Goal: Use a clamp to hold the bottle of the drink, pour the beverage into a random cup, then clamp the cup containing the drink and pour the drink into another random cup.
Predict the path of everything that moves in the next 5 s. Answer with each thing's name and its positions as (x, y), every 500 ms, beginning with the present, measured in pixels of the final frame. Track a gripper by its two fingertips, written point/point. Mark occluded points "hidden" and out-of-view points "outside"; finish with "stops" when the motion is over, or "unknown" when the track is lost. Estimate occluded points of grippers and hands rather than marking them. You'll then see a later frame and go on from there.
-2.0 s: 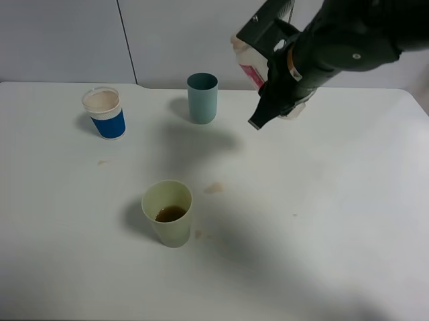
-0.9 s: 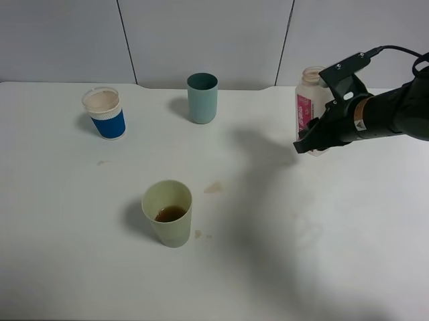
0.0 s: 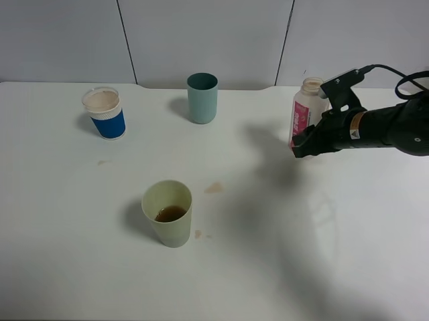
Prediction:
clear bottle with pink label: (306, 116) (301, 121) (300, 122) (299, 122) (297, 124) (295, 126) stops
right gripper: (295, 153)/(298, 136) (289, 158)/(291, 140) (288, 159)/(289, 141) (285, 157)/(284, 141) (281, 152)/(278, 139) (274, 147)/(278, 134) (268, 144)/(279, 131) (269, 147)/(280, 133) (271, 149)/(281, 134) (280, 154)/(291, 138) (300, 162)/(308, 145)

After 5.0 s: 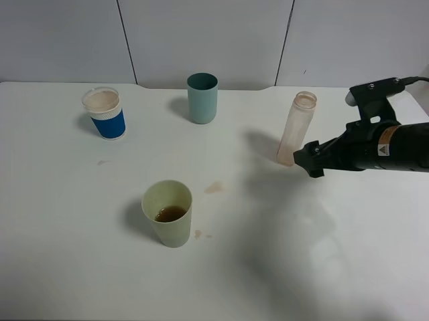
right gripper: (300, 162)/(308, 145) (343, 133)/(345, 121) (391, 140)/(392, 127) (422, 148)/(423, 135) outside outside outside outside outside outside outside

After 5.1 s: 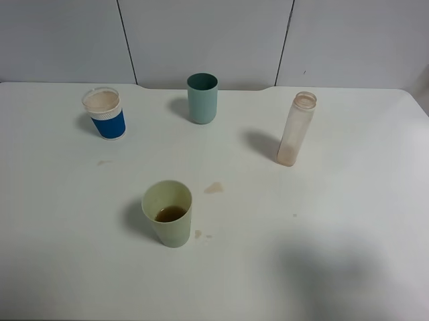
left gripper: outside (23, 185)/(23, 173) (69, 193)/(58, 181) (113, 195)/(61, 182) (109, 212)/(56, 196) (103, 229)/(50, 211) (101, 234)/(49, 214) (103, 231)/(52, 208) (104, 228)/(55, 201) (123, 250)/(80, 213) (136, 255)/(95, 215)

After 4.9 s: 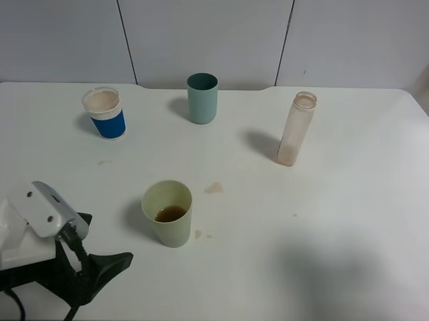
pale yellow-green cup: (168, 213) (168, 213) (168, 213) (168, 213) (168, 213) (168, 213) (168, 213) (168, 213) (170, 210) (173, 208) (174, 201)
left gripper: (132, 257)/(91, 217) (158, 241)/(116, 206) (166, 245)/(126, 207) (168, 250)/(129, 210) (172, 253)/(134, 212) (179, 250)/(140, 210) (189, 242)/(149, 201) (194, 240)/(154, 200) (196, 235)/(158, 199) (198, 231)/(161, 198) (200, 223)/(162, 192)

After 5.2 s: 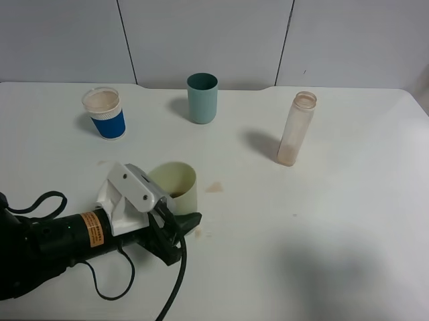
pale yellow-green cup: (174, 195) (132, 162) (90, 130) (40, 115) (19, 90) (12, 66) (17, 69) (29, 72) (36, 71) (43, 71) (49, 70)
left gripper: (200, 217)/(162, 187) (160, 182)/(123, 158) (120, 147)/(84, 130) (70, 129)/(37, 114) (50, 106)/(17, 92) (39, 89)/(8, 74) (42, 98)/(15, 72) (50, 102)/(25, 73) (55, 100)/(32, 70) (59, 100)/(38, 67) (61, 102)/(42, 65)

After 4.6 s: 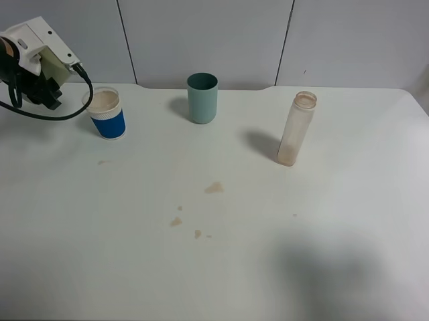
pale yellow-green cup: (44, 71) (49, 70) (51, 71) (62, 72) (60, 72) (59, 72) (58, 73) stops
left gripper: (60, 100)/(38, 67) (61, 102)/(42, 64) (60, 104)/(43, 64) (65, 105)/(51, 62) (63, 105)/(49, 61) (61, 106)/(48, 60) (57, 107)/(46, 57) (53, 108)/(44, 55) (50, 108)/(43, 52) stops

